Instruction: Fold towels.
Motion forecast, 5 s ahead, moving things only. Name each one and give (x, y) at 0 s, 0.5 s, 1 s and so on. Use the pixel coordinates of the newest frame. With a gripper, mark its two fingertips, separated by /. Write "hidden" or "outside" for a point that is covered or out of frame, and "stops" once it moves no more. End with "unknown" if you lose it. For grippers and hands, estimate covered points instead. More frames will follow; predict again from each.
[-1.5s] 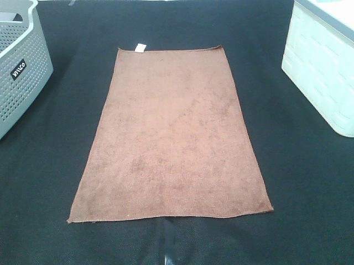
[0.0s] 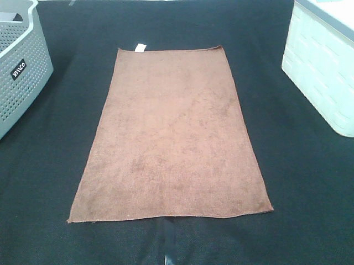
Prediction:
left gripper: outside outside outside outside outside outside outside (50, 169)/(16, 188) (84, 175)/(59, 193) (109, 184)/(84, 198) (112, 191)/(109, 195)
right gripper: outside outside outside outside outside outside outside (294, 144)/(349, 159) (260, 169)/(303, 188) (238, 178)/(274, 193) (241, 181)/(244, 184)

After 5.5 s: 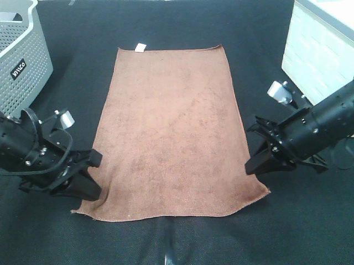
brown towel: (171, 140) (172, 142) (173, 142) (173, 142) (170, 146) (161, 163) (156, 161) (157, 124) (156, 100) (158, 94) (159, 99)
left gripper: (100, 193)/(97, 198) (76, 205)/(72, 210) (93, 185)/(60, 195) (99, 186)/(91, 190) (83, 191)/(80, 195) (47, 207)/(44, 212) (41, 195)/(37, 200) (69, 126)/(66, 129) (86, 65)/(83, 68) (102, 56)/(99, 59) (109, 53)/(90, 59)
right gripper: (246, 168)/(249, 172) (262, 186)/(265, 190) (263, 183)/(265, 187) (263, 183)/(265, 187) (263, 184)/(265, 189) (267, 199)/(270, 204) (267, 187)/(270, 192) (249, 112)/(251, 116) (231, 66)/(233, 69) (224, 59)/(226, 61) (218, 57)/(235, 61)

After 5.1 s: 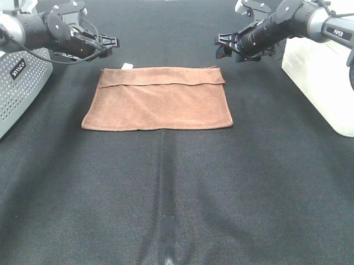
brown towel: (159, 99) (159, 99) (159, 99) (159, 99) (159, 99) (159, 99) (160, 100) (162, 107) (163, 103) (163, 91) (164, 90)
left gripper: (110, 53)/(88, 60) (112, 77)/(83, 79) (105, 90)/(74, 95) (96, 110)/(62, 117) (100, 109)/(67, 116) (111, 113)/(86, 119) (102, 118)/(99, 120) (94, 124)/(91, 126) (94, 108)/(91, 110) (97, 85)/(94, 87) (105, 81)/(97, 84)
right gripper: (217, 57)/(237, 61) (215, 66)/(237, 70) (219, 75)/(242, 81) (231, 100)/(253, 105) (226, 108)/(247, 113) (212, 109)/(229, 115) (214, 115)/(216, 116) (228, 115)/(230, 117) (230, 102)/(233, 105) (226, 78)/(229, 80) (220, 78)/(227, 82)

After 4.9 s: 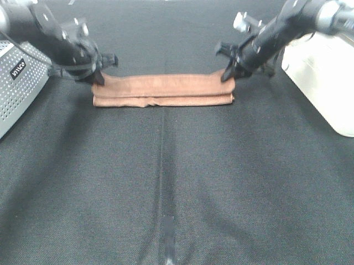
brown towel: (164, 90) (164, 92) (164, 92) (165, 92) (166, 92) (140, 90) (152, 88) (164, 90) (170, 91) stops
left gripper: (103, 82)/(101, 84) (110, 79)/(86, 84) (111, 83)/(82, 90) (114, 92)/(96, 98) (113, 94)/(111, 96) (88, 70)/(84, 73) (132, 53)/(126, 56) (178, 58)/(158, 69) (154, 30)/(133, 45) (113, 3)/(94, 21) (118, 10)/(95, 30)
right gripper: (222, 79)/(224, 81) (215, 75)/(236, 83) (215, 75)/(243, 83) (215, 75)/(243, 83) (215, 75)/(243, 83) (216, 68)/(246, 78) (217, 67)/(247, 78) (215, 66)/(245, 78) (187, 53)/(214, 70) (157, 55)/(182, 74) (174, 67)/(197, 85)

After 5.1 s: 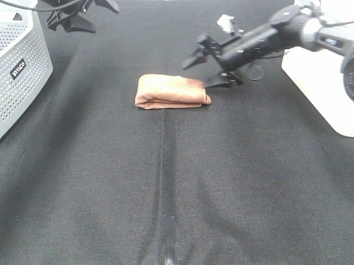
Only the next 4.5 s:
left gripper: (118, 12)/(95, 31) (90, 12)/(62, 23) outside outside outside outside outside outside outside outside
right gripper: (182, 68)/(205, 86) (203, 59)/(227, 70) outside outside outside outside outside outside outside outside

